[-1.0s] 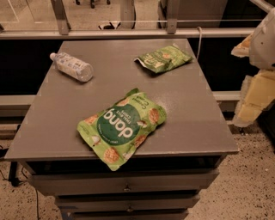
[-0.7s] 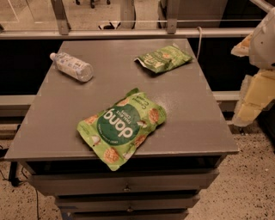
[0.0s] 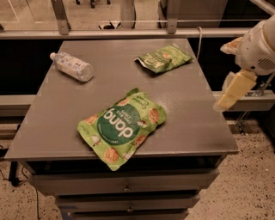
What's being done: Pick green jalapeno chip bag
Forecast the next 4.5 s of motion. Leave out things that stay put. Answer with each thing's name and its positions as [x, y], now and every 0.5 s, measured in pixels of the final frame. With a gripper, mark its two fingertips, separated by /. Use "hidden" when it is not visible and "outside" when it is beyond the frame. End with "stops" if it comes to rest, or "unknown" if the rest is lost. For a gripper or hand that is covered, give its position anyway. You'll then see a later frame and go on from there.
green jalapeno chip bag: [164, 58] [164, 58] [164, 58] [164, 58] [164, 58] [163, 58] [161, 58] [159, 56] [159, 55] [155, 33]
robot gripper: [217, 108]/[221, 49] [198, 96]/[208, 45] [179, 83]/[195, 42] [167, 77]/[185, 44] [162, 72]/[180, 46] [162, 70]/[177, 48] [163, 66]/[173, 51] [168, 61]/[171, 54] [168, 60]/[171, 54] [165, 38]/[169, 29]

